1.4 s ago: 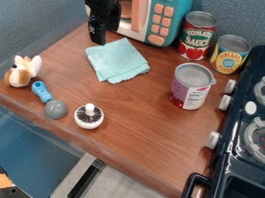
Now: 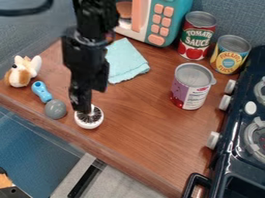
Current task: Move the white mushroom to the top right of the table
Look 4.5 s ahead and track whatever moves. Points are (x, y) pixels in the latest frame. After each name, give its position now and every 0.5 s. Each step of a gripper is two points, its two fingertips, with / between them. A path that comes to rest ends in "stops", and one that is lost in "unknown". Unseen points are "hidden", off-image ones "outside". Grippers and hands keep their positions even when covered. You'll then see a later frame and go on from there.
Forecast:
white toy mushroom: (89, 117) (89, 117) (87, 119) (92, 109) (111, 78) (146, 59) (163, 62) (172, 64) (175, 64) (177, 64)
black robot gripper: (84, 112)/(100, 91) (84, 126)/(101, 106) (86, 123)/(93, 117) (90, 113)/(98, 107) (110, 82)/(115, 76) (145, 62)/(150, 56) (162, 65)/(166, 60) (170, 66)/(178, 58) (173, 65)/(185, 53) (175, 64)/(192, 49)

